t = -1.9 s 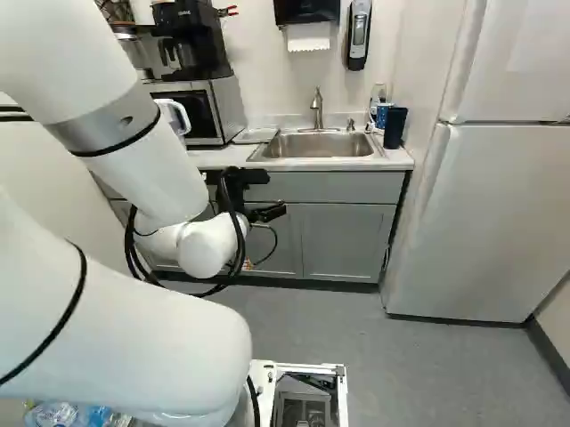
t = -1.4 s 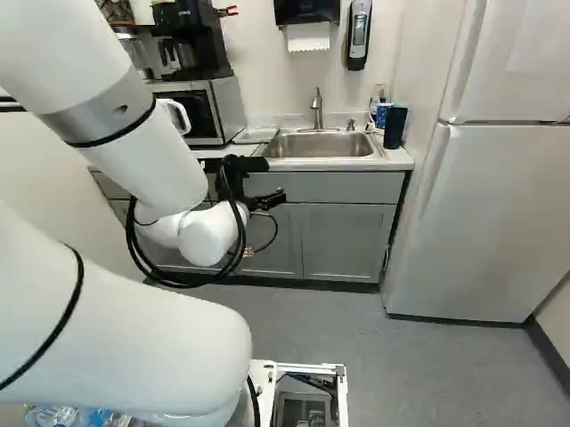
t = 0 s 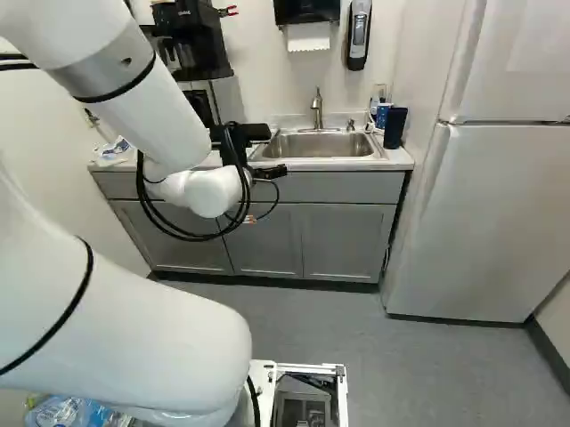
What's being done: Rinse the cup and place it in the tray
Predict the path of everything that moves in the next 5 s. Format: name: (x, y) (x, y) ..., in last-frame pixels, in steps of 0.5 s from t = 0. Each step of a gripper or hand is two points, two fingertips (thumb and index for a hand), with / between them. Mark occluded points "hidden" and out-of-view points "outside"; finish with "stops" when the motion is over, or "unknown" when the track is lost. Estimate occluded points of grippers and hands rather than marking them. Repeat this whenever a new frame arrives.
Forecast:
robot gripper: (235, 168)/(284, 167) (235, 161)/(284, 160) (235, 154)/(284, 154) (235, 147)/(284, 147) (235, 139)/(284, 139) (234, 130)/(283, 131) (234, 121)/(283, 122) (234, 112)/(283, 113) (233, 102)/(282, 104) (233, 90)/(281, 93) (232, 78)/(281, 81)

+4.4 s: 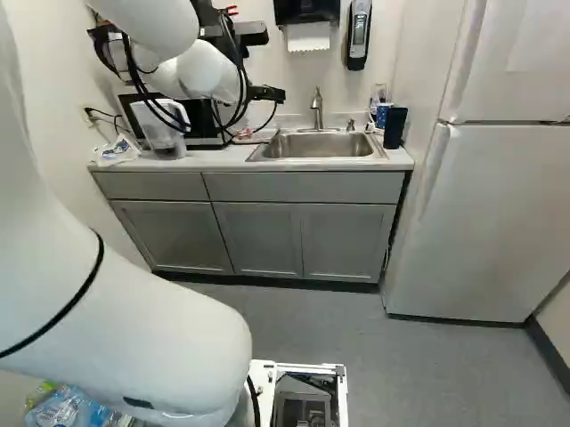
black cup: (395, 127) (395, 127) (395, 127) (395, 127) (392, 127) (375, 128) (355, 130) (352, 134) (348, 138) (350, 143) (355, 147)
metal faucet handle: (318, 93) (318, 93) (318, 93) (318, 93) (315, 94) (297, 96) (274, 97) (265, 99) (255, 101) (249, 103) (248, 104)
robot gripper: (233, 93)/(281, 95) (232, 81)/(281, 83) (232, 68)/(281, 71) stops

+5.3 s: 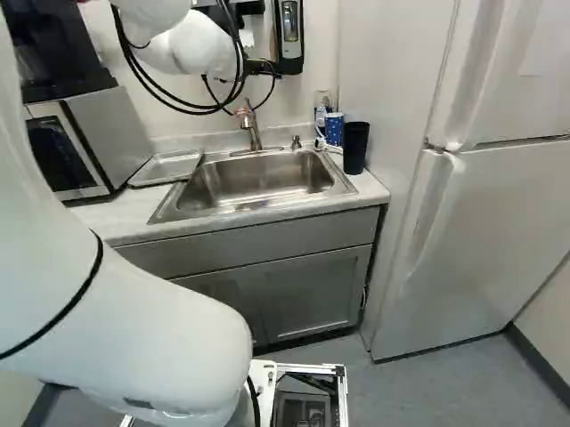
robot gripper: (232, 68)/(281, 71) (229, 72)/(280, 73) (227, 81)/(280, 78) (228, 84)/(280, 83) (229, 87)/(280, 88) (230, 90)/(281, 93) (232, 93)/(281, 96) (233, 97)/(282, 100) (235, 100)/(283, 102) stops
human hand: outside outside outside outside (568, 322)/(558, 360) (568, 316)/(550, 354) (567, 314)/(545, 352) (566, 309)/(541, 347) (566, 304)/(538, 342) stops

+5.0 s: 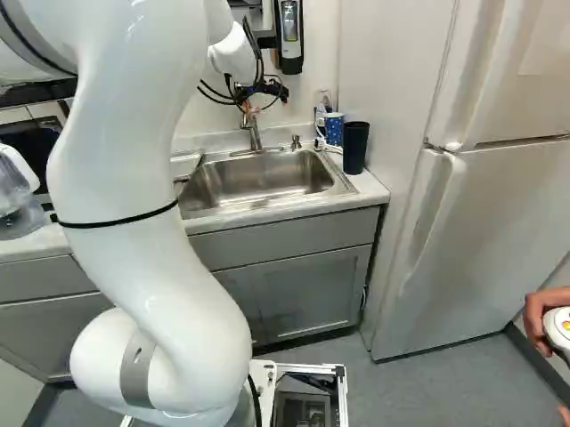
robot gripper: (239, 100)/(286, 102) (241, 100)/(288, 102) (243, 94)/(288, 97) (242, 92)/(287, 94) (238, 92)/(284, 94) (233, 95)/(281, 96) (231, 101)/(278, 100) (231, 109)/(276, 108) (231, 118)/(276, 117) (236, 124)/(284, 125) (238, 124)/(287, 126)
human hand: (566, 301)/(538, 339) (565, 298)/(534, 335) (566, 297)/(537, 335) (568, 302)/(547, 341) (568, 310)/(558, 348) outside outside outside outside outside outside

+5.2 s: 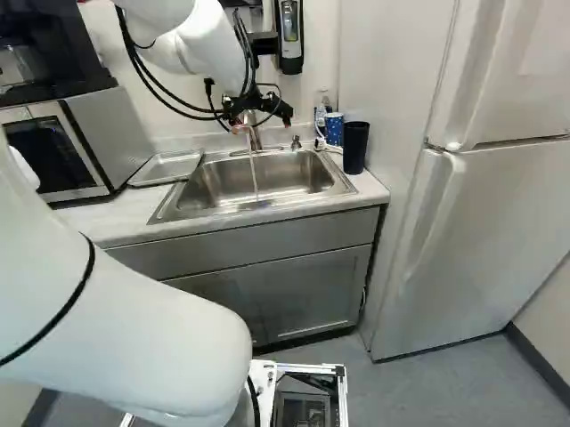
robot gripper: (239, 125)/(288, 126) (252, 125)/(300, 127) (265, 125)/(313, 127) (271, 126)/(316, 131) (276, 128)/(320, 134) (281, 130)/(324, 137) (287, 132)/(328, 139) (293, 134)/(332, 142) (298, 136)/(336, 146) (305, 137)/(343, 152) (312, 139)/(349, 157)

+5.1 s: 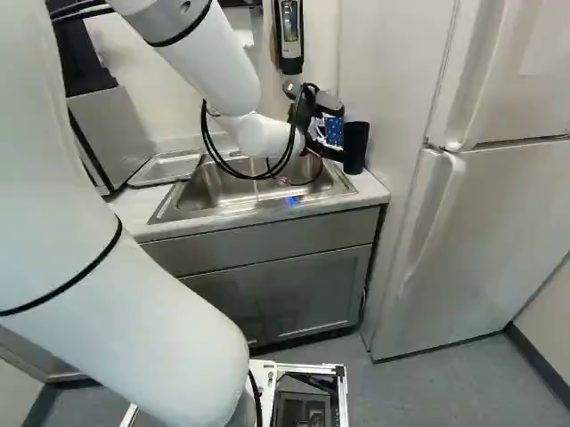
robot gripper: (313, 139)/(350, 158) (320, 139)/(356, 159) (326, 139)/(362, 160) (334, 138)/(368, 160) (336, 139)/(369, 158) (336, 139)/(371, 152) (336, 139)/(372, 147) (338, 139)/(374, 146) (343, 140)/(372, 145) (346, 140)/(369, 144) (346, 138)/(369, 142)

